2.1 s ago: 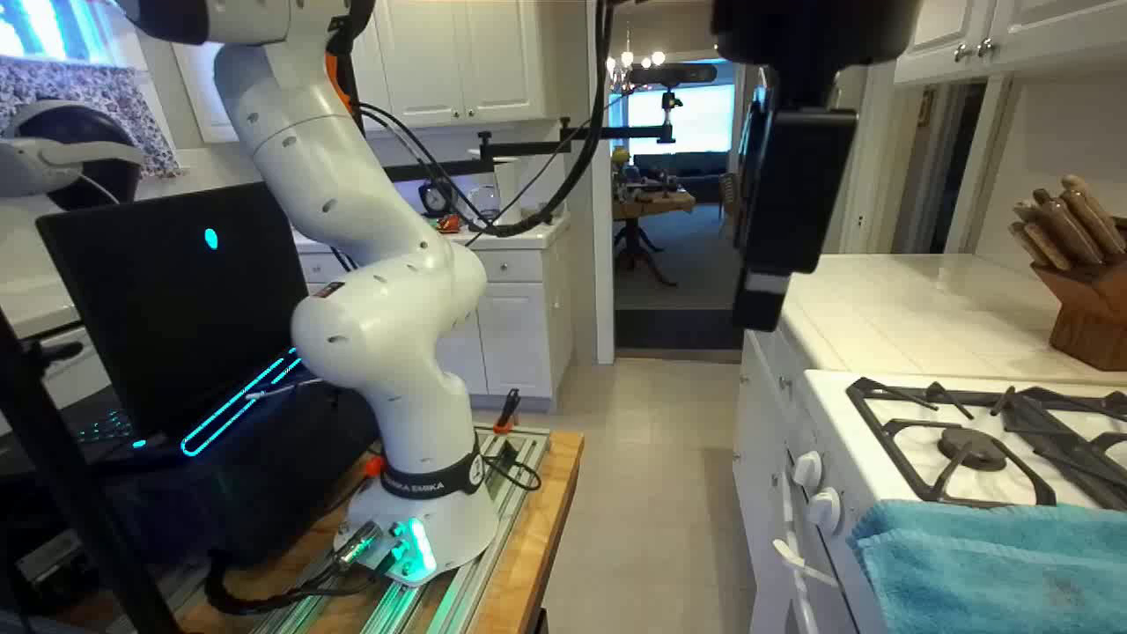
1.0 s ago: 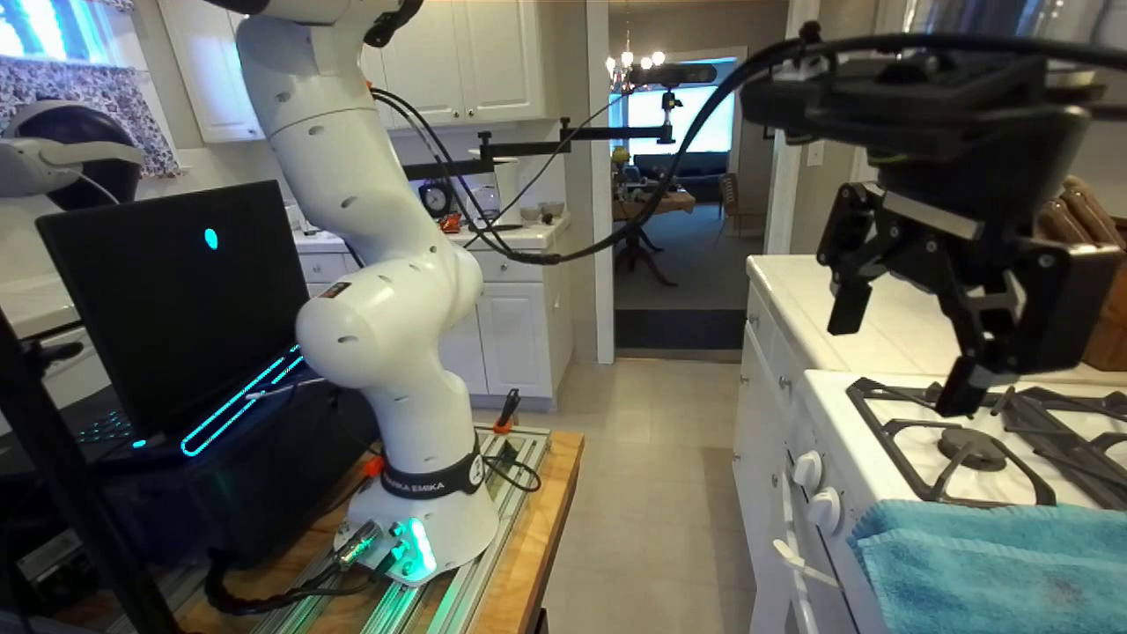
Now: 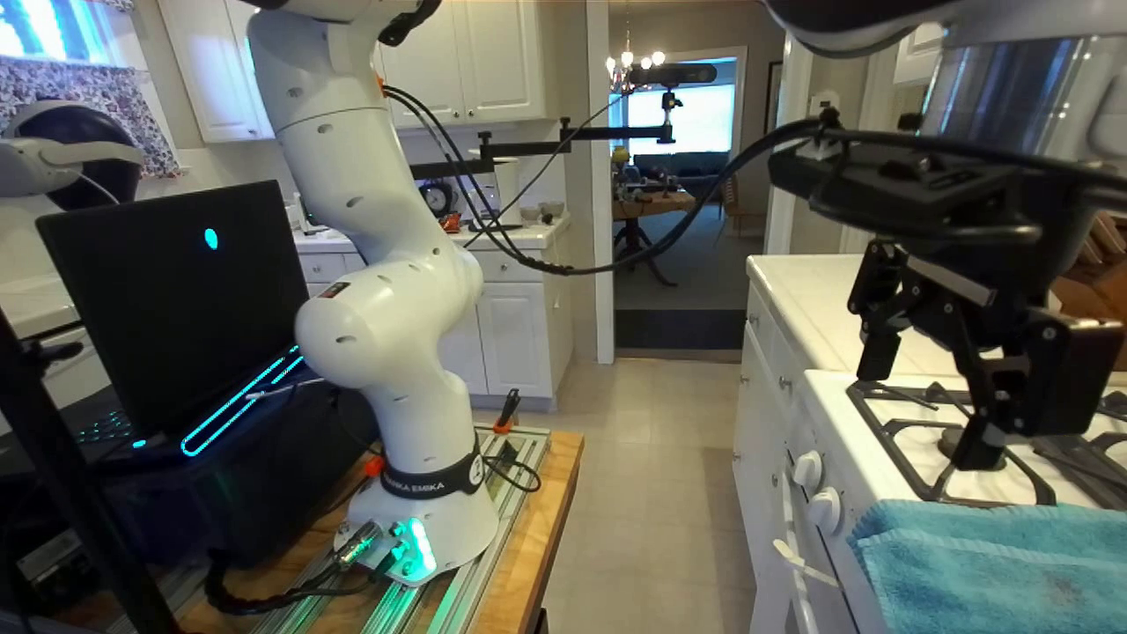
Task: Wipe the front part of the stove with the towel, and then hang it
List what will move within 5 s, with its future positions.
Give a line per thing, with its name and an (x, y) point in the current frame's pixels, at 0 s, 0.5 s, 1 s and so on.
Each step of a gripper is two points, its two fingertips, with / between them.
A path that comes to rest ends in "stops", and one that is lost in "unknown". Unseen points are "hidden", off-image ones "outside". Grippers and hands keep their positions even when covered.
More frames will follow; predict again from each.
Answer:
blue towel: (1007, 578) (1007, 578) (1007, 578) (1007, 578) (1007, 578) (1007, 578) (1007, 578) (1008, 578) (1010, 577) (1003, 560) (983, 531)
gripper: (969, 467)/(876, 386) (934, 535)/(901, 456) (953, 564)/(957, 479) (937, 556)/(950, 468) (898, 603)/(908, 515) outside/(887, 561) outside/(911, 571) outside/(920, 572) outside/(937, 599) (909, 573)/(906, 562) (860, 484)/(858, 474)

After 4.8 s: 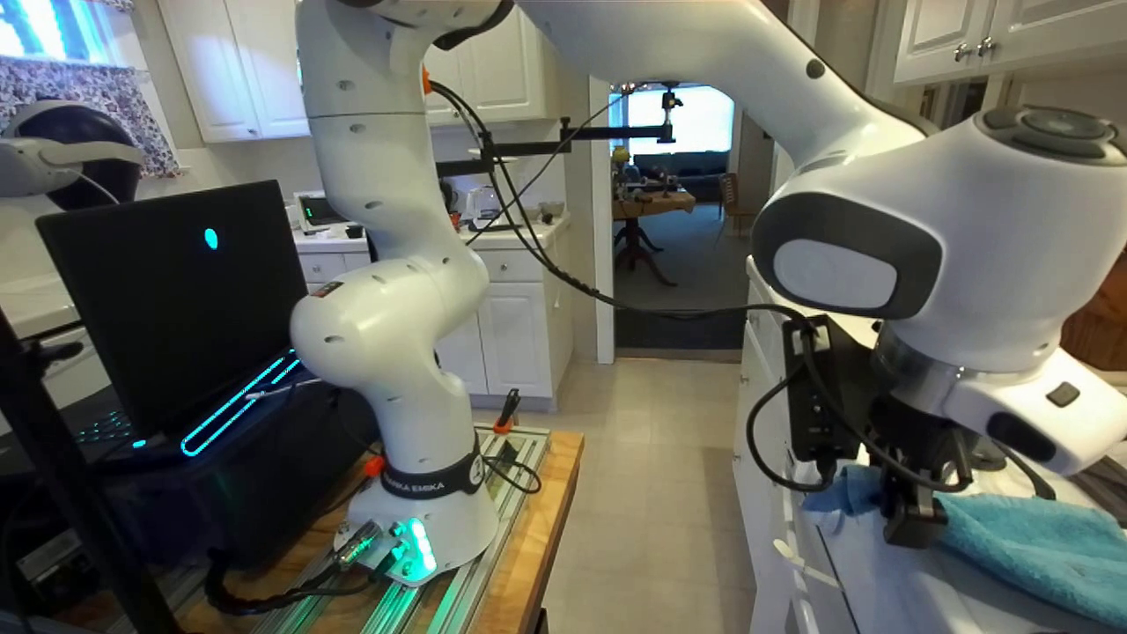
blue towel: (997, 539) (961, 519) (907, 507) (870, 484) (836, 463) (820, 458) (803, 454) (797, 467) (816, 512) (837, 539) (845, 560)
gripper: (877, 514)/(875, 504) (831, 452)/(830, 442) (789, 436)/(788, 427) (770, 410)/(770, 402) (762, 386)/(762, 378) (760, 369)/(760, 362) (761, 359)/(761, 351) (777, 382)/(776, 374) (797, 426)/(797, 418) (812, 454)/(810, 445) (825, 475)/(823, 465)

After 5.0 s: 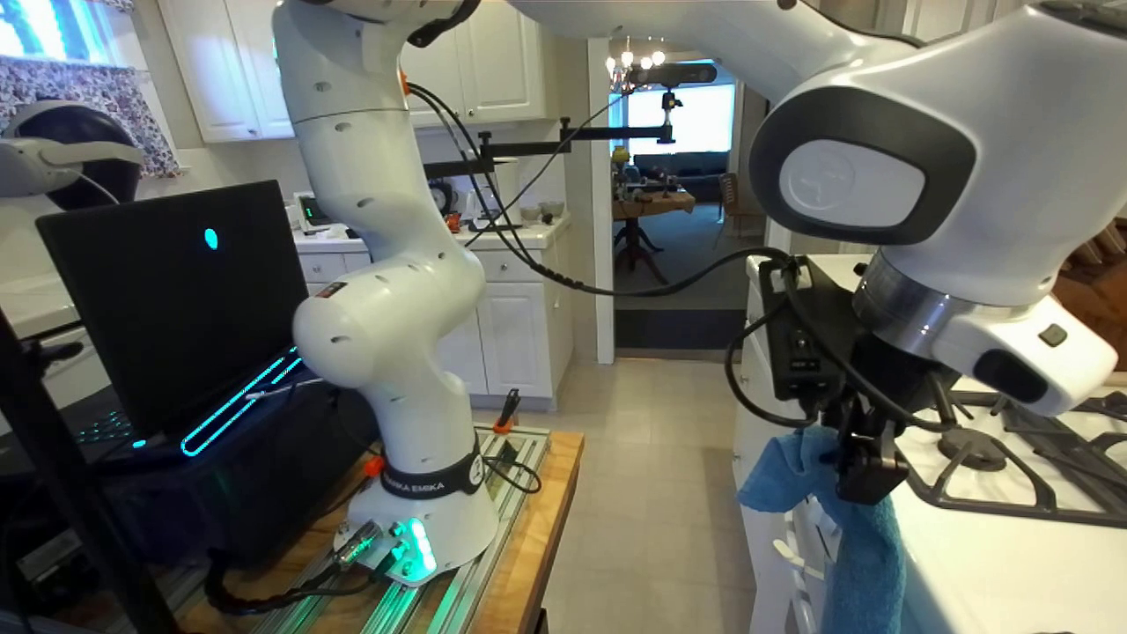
blue towel: (845, 560) (854, 573) (861, 583) (868, 574) (868, 569) (874, 576) (876, 580) (877, 577) (879, 572) (870, 577) (870, 581)
gripper: (825, 475)/(823, 465) (834, 495)/(832, 485) (842, 507)/(839, 497) (855, 494)/(851, 484) (856, 485)/(850, 476) (871, 497)/(864, 488) (878, 506)/(872, 497) (879, 501)/(873, 492) (886, 496)/(878, 488) (873, 503)/(867, 494) (873, 507)/(869, 498)

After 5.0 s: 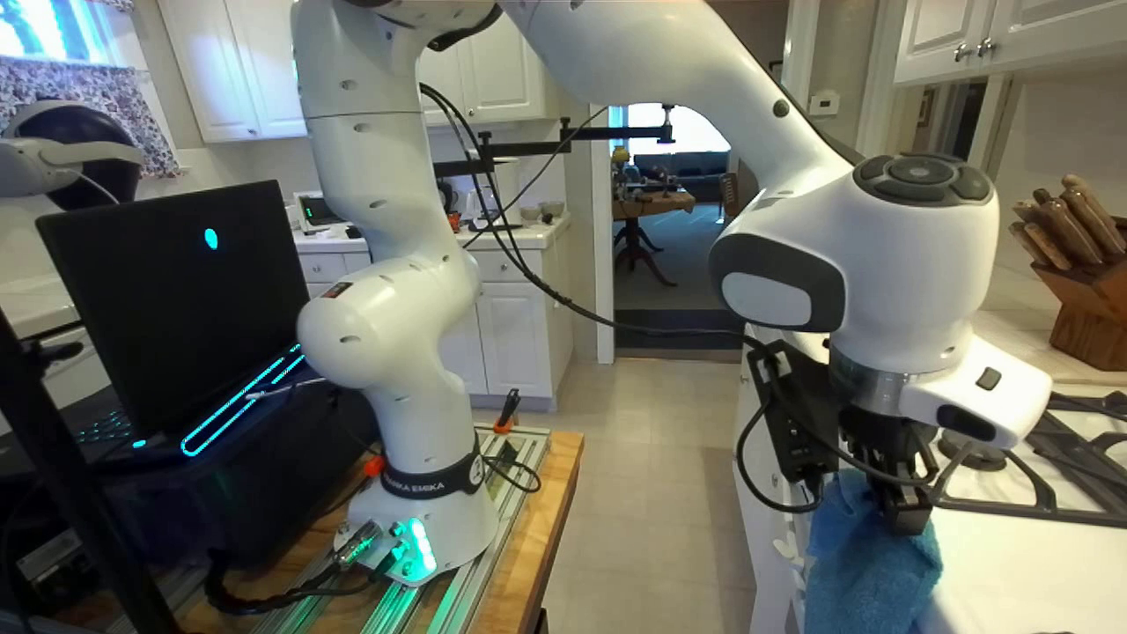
blue towel: (870, 581) (853, 587) (836, 595) (824, 607) (818, 618) (833, 624) (821, 619) (816, 621) stops
gripper: (873, 507)/(869, 498) (838, 513)/(835, 504) (800, 521)/(798, 512) (768, 551)/(766, 541) (771, 568)/(769, 558) (807, 589)/(804, 579) (781, 583)/(778, 573) (770, 592)/(767, 582) (799, 624)/(794, 613) (803, 609)/(798, 599) (802, 606)/(797, 596)

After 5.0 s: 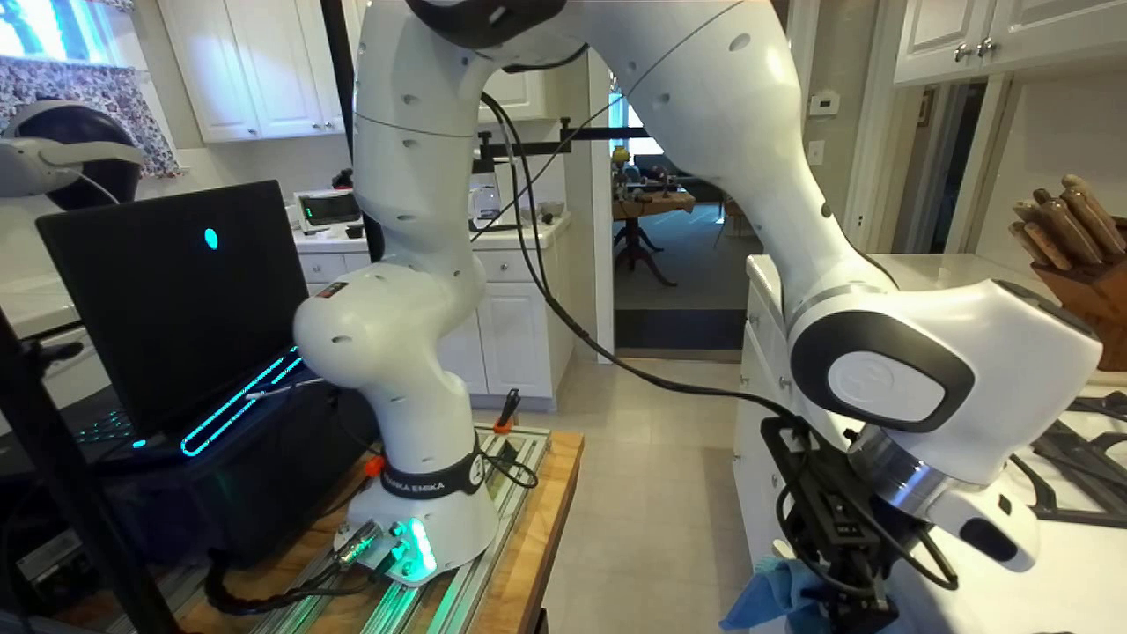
blue towel: (814, 623) (836, 626) (833, 626) (824, 624) (825, 620) (840, 610) (856, 601) (851, 604) (847, 603) stops
gripper: (802, 606)/(797, 596) (835, 629)/(829, 619) (840, 617)/(834, 607) (809, 591)/(805, 582) (821, 601)/(818, 592) (854, 561)/(851, 552) (864, 565)/(861, 555) (861, 569)/(856, 560) (851, 562)/(845, 554) (850, 572)/(846, 564) (853, 581)/(851, 572)

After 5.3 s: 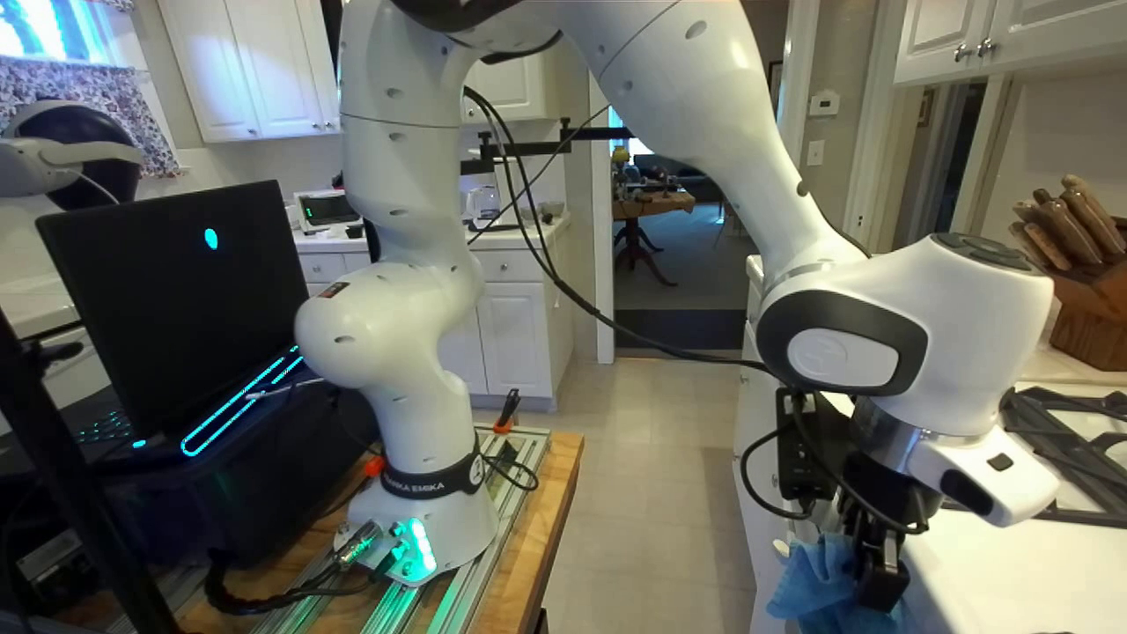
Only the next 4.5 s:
blue towel: (840, 609) (837, 611) (834, 612) (831, 612) (819, 606) (795, 599) (778, 600) (770, 602) (793, 619) (802, 625)
gripper: (850, 584)/(849, 575) (846, 585)/(844, 577) (835, 592)/(834, 583) (838, 592)/(836, 583) (816, 578)/(814, 569) (773, 569)/(771, 560) (756, 577)/(754, 568) (747, 578)/(745, 569) (748, 594)/(737, 555) (773, 606)/(750, 534)

